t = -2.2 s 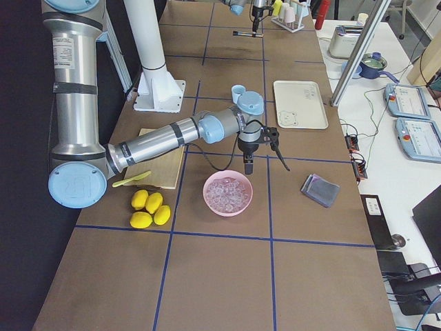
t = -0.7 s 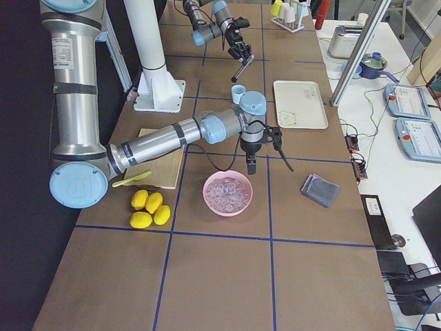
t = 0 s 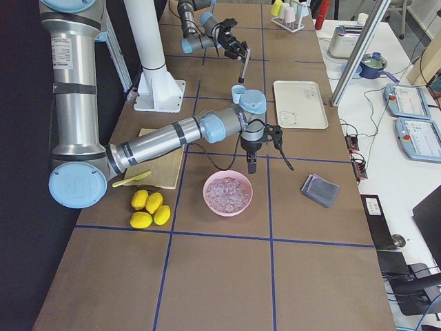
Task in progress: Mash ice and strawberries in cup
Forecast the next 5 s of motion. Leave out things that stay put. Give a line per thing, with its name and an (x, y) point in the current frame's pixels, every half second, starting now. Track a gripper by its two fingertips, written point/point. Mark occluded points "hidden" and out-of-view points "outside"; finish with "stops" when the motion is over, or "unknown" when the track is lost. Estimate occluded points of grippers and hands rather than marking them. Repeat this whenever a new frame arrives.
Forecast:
metal muddler with black tip: (245, 66) (241, 71) (240, 74) (239, 76) (240, 76) (246, 65) (254, 52) (262, 39) (266, 29) (254, 25) (242, 22)
robot's left gripper: (248, 61)/(244, 63) (244, 67)/(240, 70) (244, 72)/(240, 75) (243, 75)/(239, 77) (243, 69)/(239, 71) (249, 58)/(245, 61) (264, 52)/(261, 55) (273, 42)/(271, 45) (273, 22)/(272, 25) (257, 18)/(257, 21) (247, 20)/(247, 23)
robot's right gripper: (250, 154)/(251, 172) (250, 153)/(252, 172) (250, 153)/(252, 172) (250, 153)/(252, 172) (250, 154)/(252, 172) (250, 154)/(251, 172) (252, 161)/(254, 180) (251, 172)/(254, 193) (250, 174)/(252, 194) stops

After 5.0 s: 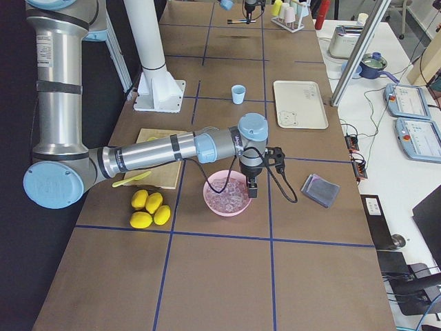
metal muddler with black tip: (241, 21) (239, 24) (237, 27) (236, 28) stops
robot's left gripper: (247, 20)/(247, 23) (243, 26)/(242, 29) (241, 27)/(240, 30) (241, 27)/(240, 30) (241, 29)/(241, 32) (243, 28)/(242, 33) (245, 21)/(244, 30) (248, 7)/(247, 15) outside stops
robot's right gripper: (249, 175)/(251, 196) (249, 175)/(251, 196) (249, 175)/(251, 195) (249, 174)/(251, 195) (249, 174)/(251, 195) (249, 173)/(251, 194) (248, 173)/(250, 194) (248, 174)/(251, 195) (248, 189)/(252, 211) (247, 202)/(250, 225) (249, 201)/(252, 225)

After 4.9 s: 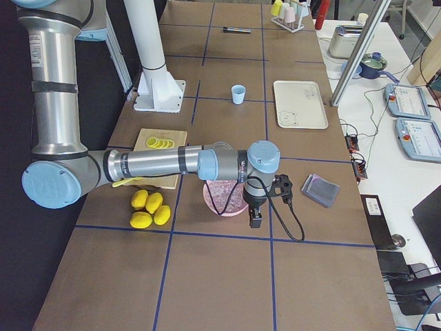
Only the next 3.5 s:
robot's right gripper: (249, 201)/(252, 224) (250, 203)/(253, 227) (249, 206)/(252, 230) (244, 210)/(248, 234) stops

